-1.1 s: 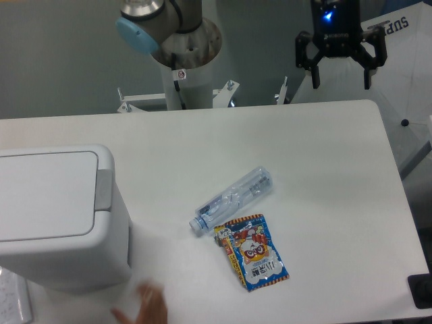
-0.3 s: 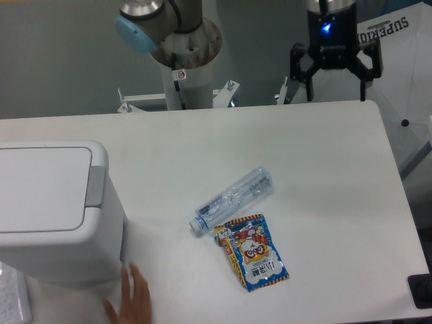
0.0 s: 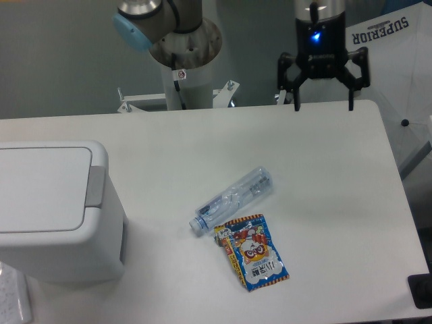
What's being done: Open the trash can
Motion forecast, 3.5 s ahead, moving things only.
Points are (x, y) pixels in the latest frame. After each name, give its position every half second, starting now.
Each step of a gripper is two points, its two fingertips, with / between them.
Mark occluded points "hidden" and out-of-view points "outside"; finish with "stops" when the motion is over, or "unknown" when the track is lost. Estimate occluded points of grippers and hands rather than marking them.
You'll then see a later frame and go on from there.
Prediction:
gripper: (349, 108)/(299, 109) (269, 156)/(220, 163) (225, 170)/(175, 177) (179, 187)/(127, 189) (166, 192)/(113, 192) (157, 195)/(105, 194) stops

